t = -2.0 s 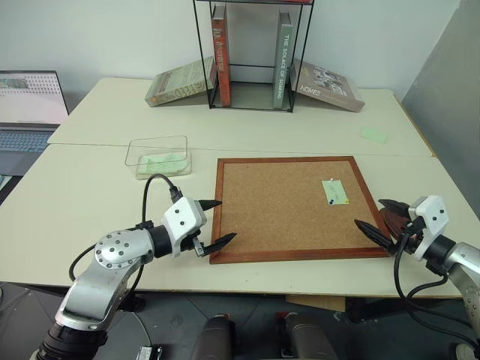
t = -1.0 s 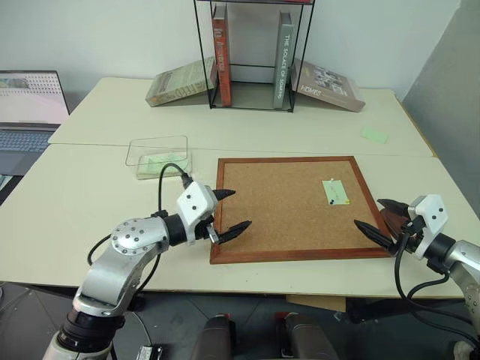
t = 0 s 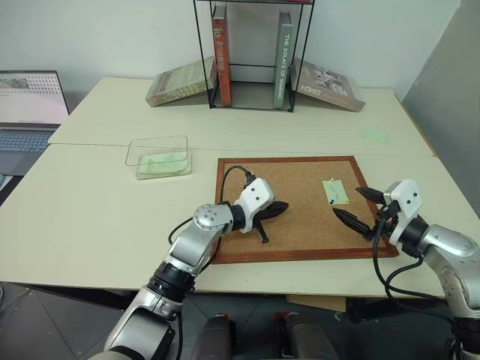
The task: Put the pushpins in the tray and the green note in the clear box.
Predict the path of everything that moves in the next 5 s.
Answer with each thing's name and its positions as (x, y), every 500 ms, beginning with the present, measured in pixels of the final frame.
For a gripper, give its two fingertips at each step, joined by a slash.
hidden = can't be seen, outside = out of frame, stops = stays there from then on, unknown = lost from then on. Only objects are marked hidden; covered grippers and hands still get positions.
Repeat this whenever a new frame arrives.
green note: (335, 192) (337, 192) (337, 192) (336, 192) (338, 191) (345, 192) stops
white pushpin: (331, 180) (333, 180) (333, 180) (332, 180) hidden hidden hidden (395, 214) hidden hidden hidden
left gripper: (287, 203)/(289, 205) (287, 211)/(288, 213) (287, 212)/(288, 214) (286, 212)/(287, 214) (287, 213)/(288, 215) stops
right gripper: (355, 188)/(332, 209) (341, 175)/(320, 189) (338, 175)/(323, 183) (332, 177)/(328, 181) (340, 169)/(338, 171) (363, 155)/(361, 157) (390, 214)/(389, 216) (397, 214)/(392, 219) (379, 208)/(372, 214) (362, 202)/(352, 208) (350, 200)/(349, 202)

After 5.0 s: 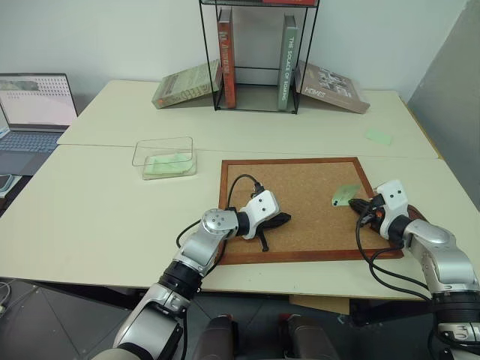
yellow pushpin: (350, 202) hidden hidden (399, 218) (397, 219) hidden (398, 218) hidden hidden hidden hidden
blue pushpin: (335, 202) (335, 202) (335, 202) (335, 202) (335, 202) (335, 202) (335, 200) (334, 194) (333, 188) (344, 187) (374, 201)
right gripper: (350, 200)/(349, 202) (351, 196)/(349, 199) (374, 191)/(373, 193) (392, 209)/(389, 212) (401, 211)/(392, 218) (375, 199)/(356, 214) (340, 199)/(326, 212) (337, 193)/(328, 201) (334, 187)/(330, 191) (344, 185)/(343, 187) (375, 200)/(373, 202)

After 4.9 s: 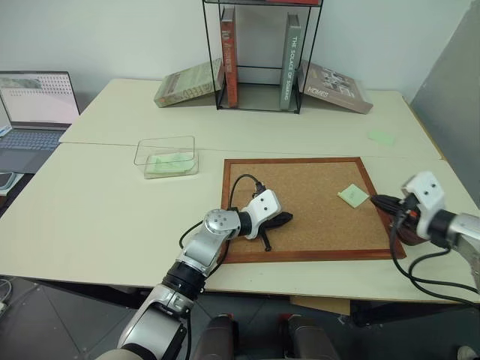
green note: (353, 196) (351, 195) (350, 194) (350, 194) (350, 194) (348, 193) (349, 190) (333, 192) (317, 191) (300, 191) (291, 195)
blue pushpin: (371, 198) (387, 214) (397, 224) hidden hidden hidden hidden hidden hidden hidden hidden
left gripper: (292, 214)/(293, 217) (290, 214)/(292, 216) (289, 214)/(291, 216) (289, 213)/(290, 216) (288, 210)/(290, 213) (282, 202)/(285, 212) (280, 192)/(286, 218) (274, 179)/(285, 205) (275, 172)/(286, 202) (282, 172)/(285, 207) (298, 178)/(299, 208)
right gripper: (371, 196)/(370, 199) (389, 212)/(387, 214) (403, 218)/(395, 224) (405, 197)/(381, 214) (363, 189)/(342, 205) (350, 192)/(339, 202) (346, 195)/(342, 199) (332, 198)/(330, 200) (318, 196)/(316, 200) (304, 195)/(300, 199) (298, 197)/(293, 202)

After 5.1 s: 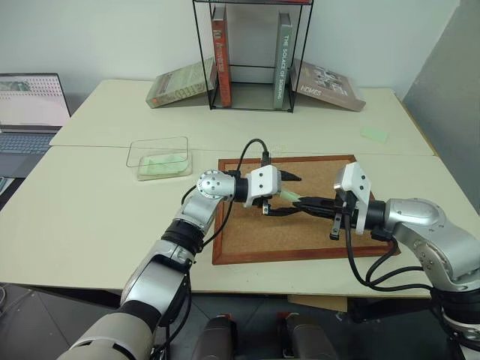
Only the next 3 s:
green note: (290, 196) (291, 200) (291, 199) (277, 174) (228, 159) (181, 150) (162, 148)
left gripper: (301, 179)/(302, 209) (303, 197)/(301, 205) (301, 200)/(301, 202) (286, 180)/(286, 183) (232, 162)/(233, 164) (177, 148)/(180, 150) (151, 139)/(158, 148)
right gripper: (297, 198)/(293, 202) (298, 200)/(294, 205) (299, 196)/(293, 204) (313, 181)/(303, 208) (301, 174)/(289, 207) (285, 173)/(275, 209) (278, 173)/(269, 209)

